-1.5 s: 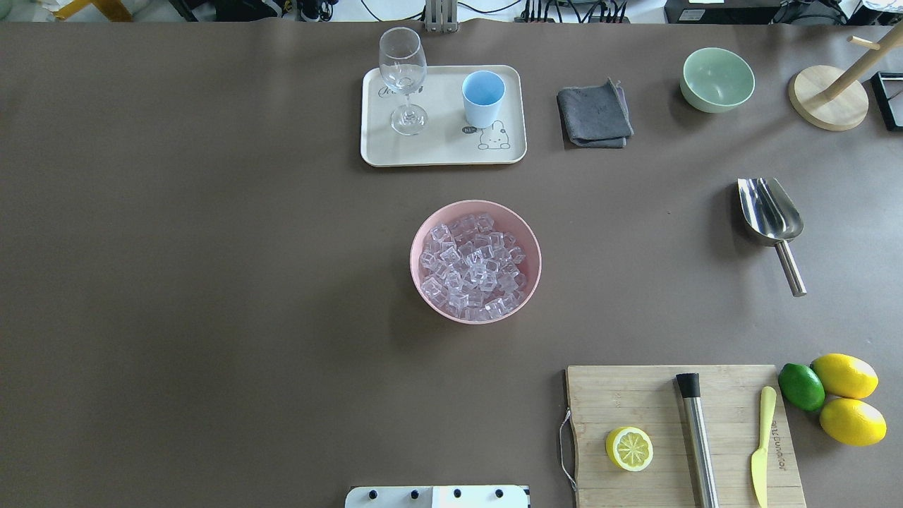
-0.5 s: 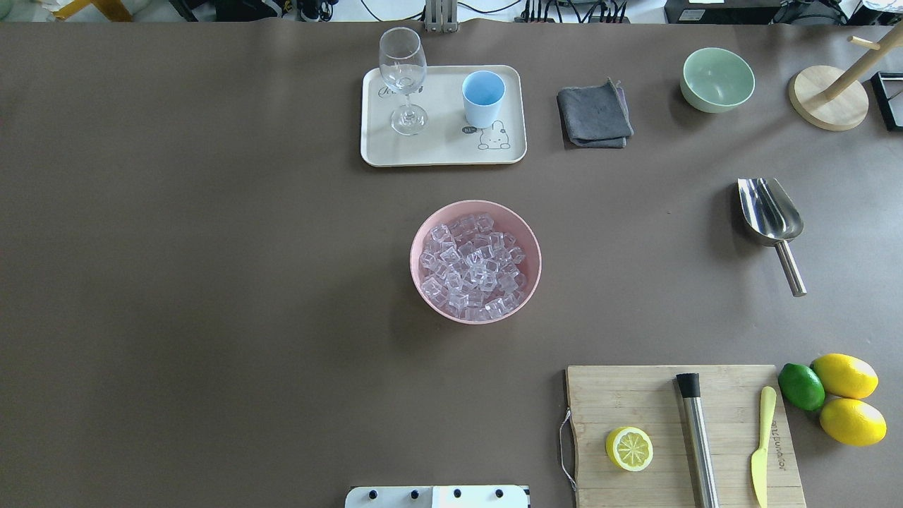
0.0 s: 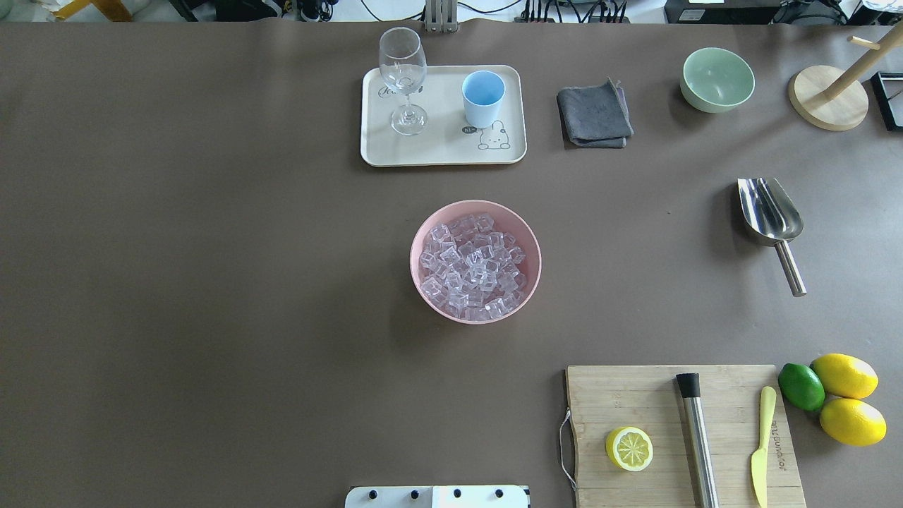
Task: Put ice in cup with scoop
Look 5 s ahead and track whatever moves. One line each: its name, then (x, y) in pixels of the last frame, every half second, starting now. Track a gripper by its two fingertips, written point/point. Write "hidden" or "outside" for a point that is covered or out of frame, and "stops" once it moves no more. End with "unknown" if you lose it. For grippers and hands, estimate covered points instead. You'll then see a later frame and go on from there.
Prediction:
metal scoop: (772, 229) (772, 229) (772, 229) (772, 229) (772, 229) (772, 229) (773, 229) (772, 230) (749, 226) (715, 216) (682, 208)
robot's left gripper: outside outside/(2, 168) (90, 162)/(125, 190) (195, 196)/(213, 241) (284, 230)/(293, 283) (322, 230)/(321, 283) (358, 238)/(361, 288) (396, 234)/(396, 282) (400, 238)/(398, 285) (401, 240)/(399, 288) (404, 245)/(406, 292)
robot's right gripper: outside outside outside (824, 226)/(882, 237) (771, 248)/(824, 256) (756, 263)/(806, 268) (757, 274)/(789, 277) (772, 280)/(783, 281) (767, 284)/(778, 283) (733, 274)/(744, 270) (717, 261)/(727, 253)

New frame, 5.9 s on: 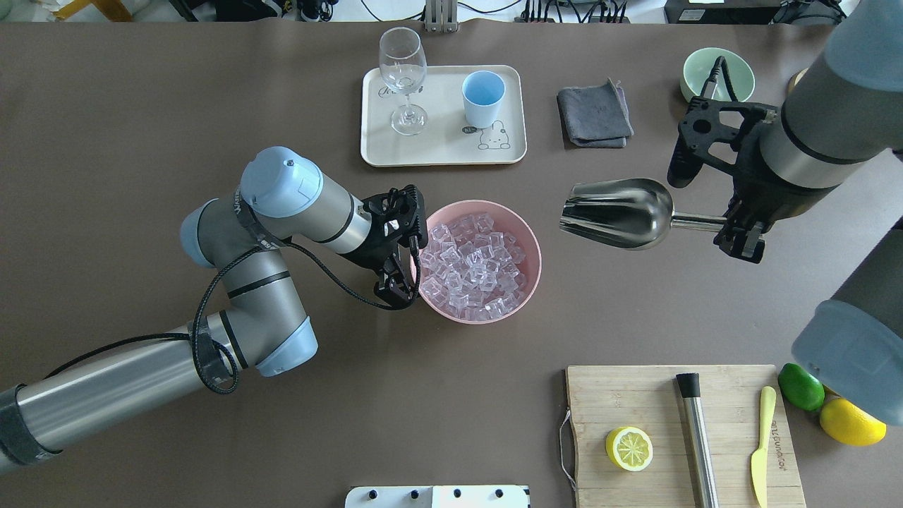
metal scoop: (643, 216) (629, 225) (602, 236) hidden hidden hidden hidden (531, 262) (522, 267) (515, 270) (512, 270)
robot's right gripper: (719, 244)/(723, 229) (705, 236)/(706, 220) (662, 230)/(661, 215) (639, 233)/(637, 219) (621, 241)/(618, 226) (606, 241)/(603, 227) (586, 241)/(584, 227) (588, 250)/(586, 236) (585, 259)/(583, 245) (581, 267)/(580, 254) (577, 279)/(577, 267)

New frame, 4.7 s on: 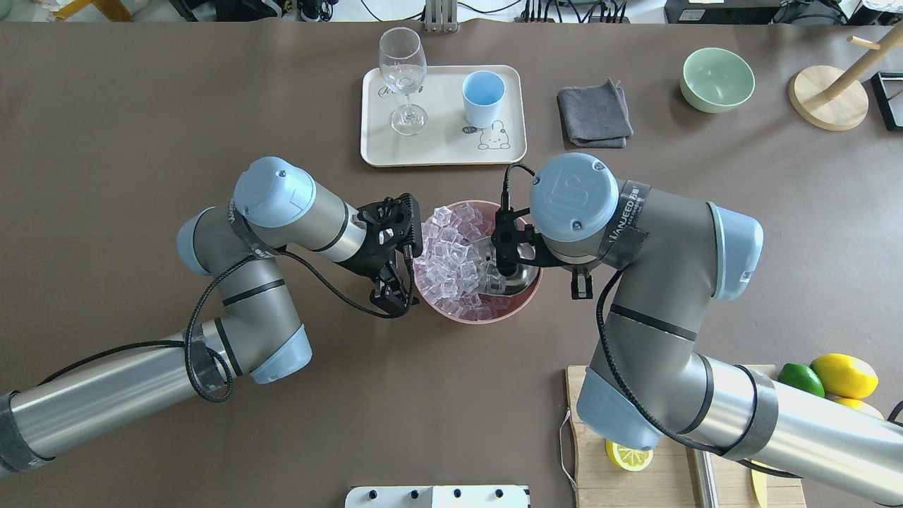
metal scoop: (514, 271) (511, 270) (507, 264) (504, 257) (501, 249) (498, 240) (514, 220) (531, 198) (547, 168) (562, 116) (551, 89)
cluster of clear ice cubes: (467, 265) (467, 267) (465, 261) (464, 254) (463, 243) (463, 233) (482, 211) (503, 187) (522, 155) (538, 99) (528, 75)
clear ice cube: (430, 231) (430, 237) (430, 233) (428, 227) (427, 217) (425, 208) hidden hidden hidden hidden hidden
clear ice cube: (425, 254) (426, 257) (426, 252) (425, 247) (423, 242) (421, 237) hidden hidden hidden (392, 264) (392, 264)
clear ice cube: (440, 250) (442, 254) (441, 247) (439, 240) (437, 232) (435, 224) (454, 196) (475, 168) (496, 133) (514, 81) (504, 62)
robot's left gripper: (409, 255)/(412, 303) (409, 255)/(412, 303) (410, 256)/(413, 303) (410, 256)/(413, 303) (408, 256)/(411, 304) (408, 257)/(411, 304) (408, 257)/(411, 304) (409, 257)/(412, 304) (406, 257)/(409, 305) (386, 259)/(387, 308) (377, 256)/(383, 304)
robot's right gripper: (580, 270)/(579, 257) (575, 283)/(575, 271) (571, 283)/(572, 270) (566, 280)/(567, 268) (555, 282)/(557, 270) (557, 271)/(560, 260) (561, 268)/(564, 256) (572, 264)/(577, 254) (598, 223)/(606, 214) (610, 166)/(619, 159) (586, 142)/(595, 135)

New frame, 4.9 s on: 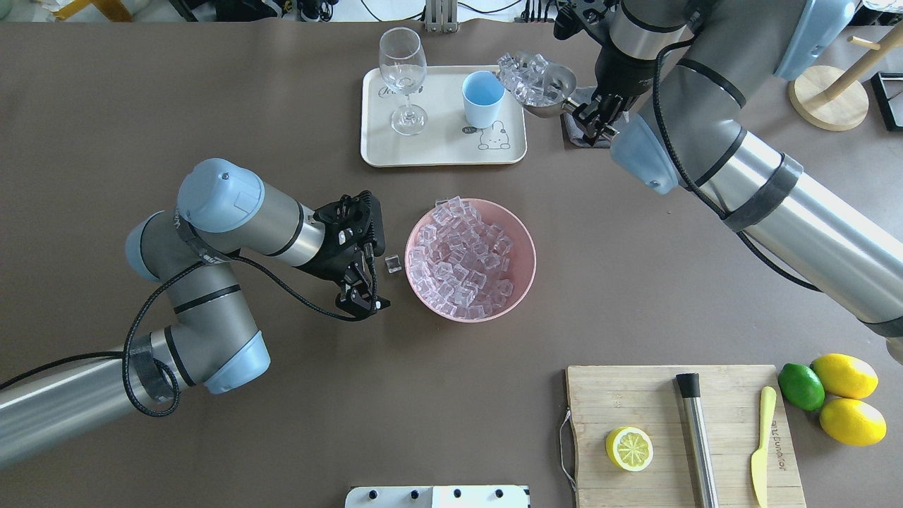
metal scoop: (552, 90) (546, 82) (545, 77) (545, 78) (545, 80) (550, 88) (633, 104) (719, 128) (803, 178) (836, 207) (848, 225)
cluster of clear ice cubes: (529, 76) (519, 71) (514, 68) (500, 76) (485, 86) stops
clear ice cube: (506, 62) (491, 61) (487, 66) (465, 72) (439, 79) stops
robot's left gripper: (379, 257)/(384, 305) (343, 257)/(362, 298) (264, 230)/(303, 256) (104, 143)/(159, 157) outside/(6, 119) outside outside outside outside stops
robot's right gripper: (587, 143)/(596, 136) (582, 126)/(591, 119) (583, 113)/(592, 106) (587, 114)/(596, 106) (594, 113)/(603, 105) (600, 117)/(609, 109) (669, 146)/(679, 139) (747, 182)/(759, 178) (821, 237)/(834, 235) (858, 272)/(870, 271) (863, 280)/(875, 279)

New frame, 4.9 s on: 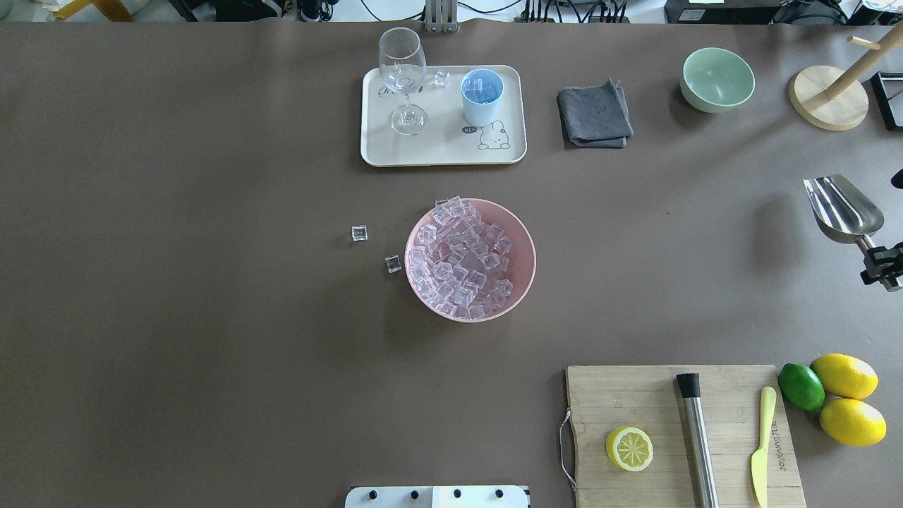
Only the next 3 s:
robot's right gripper: (863, 280)/(875, 279) (858, 281)/(878, 279) (851, 270)/(902, 267) outside outside outside outside

